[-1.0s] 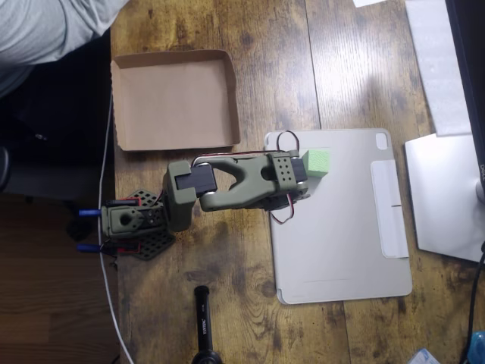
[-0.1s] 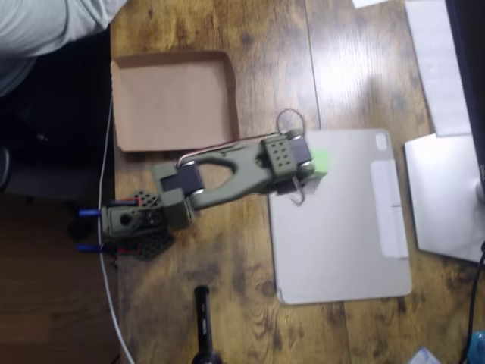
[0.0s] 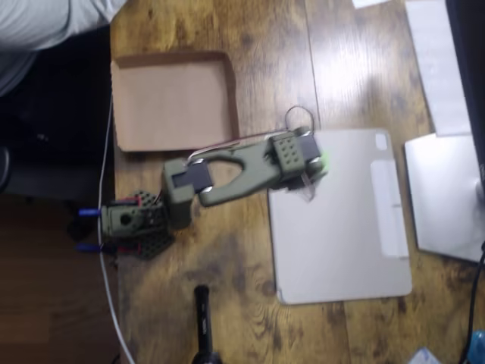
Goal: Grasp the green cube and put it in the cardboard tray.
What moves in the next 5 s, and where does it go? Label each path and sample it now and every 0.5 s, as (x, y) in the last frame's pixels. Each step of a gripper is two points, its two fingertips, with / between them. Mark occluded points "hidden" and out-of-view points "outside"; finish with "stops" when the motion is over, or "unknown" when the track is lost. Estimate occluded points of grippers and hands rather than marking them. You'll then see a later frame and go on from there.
gripper: (250, 192)/(251, 192) (278, 161)/(279, 160) (295, 154)/(300, 153) (308, 169)/(332, 164) (293, 165)/(324, 164) (289, 168)/(322, 169) (291, 171)/(322, 172) (294, 174)/(310, 175) (295, 173)/(309, 174) (294, 161)/(307, 161) (247, 125)/(260, 120)

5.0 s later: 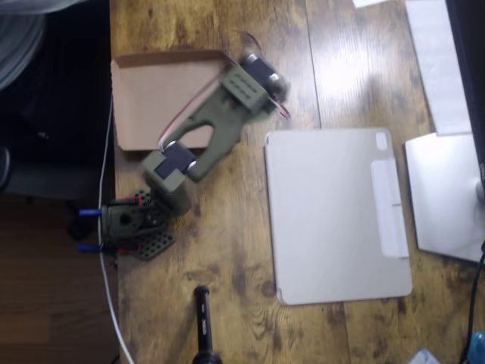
gripper: (247, 125)/(260, 120) (168, 120)/(175, 107) (163, 123)/(169, 111) (168, 130)/(174, 118) (169, 133)/(179, 114) (182, 137)/(197, 116) (224, 144)/(235, 137) (232, 192)/(232, 192) (210, 205)/(210, 205) stops

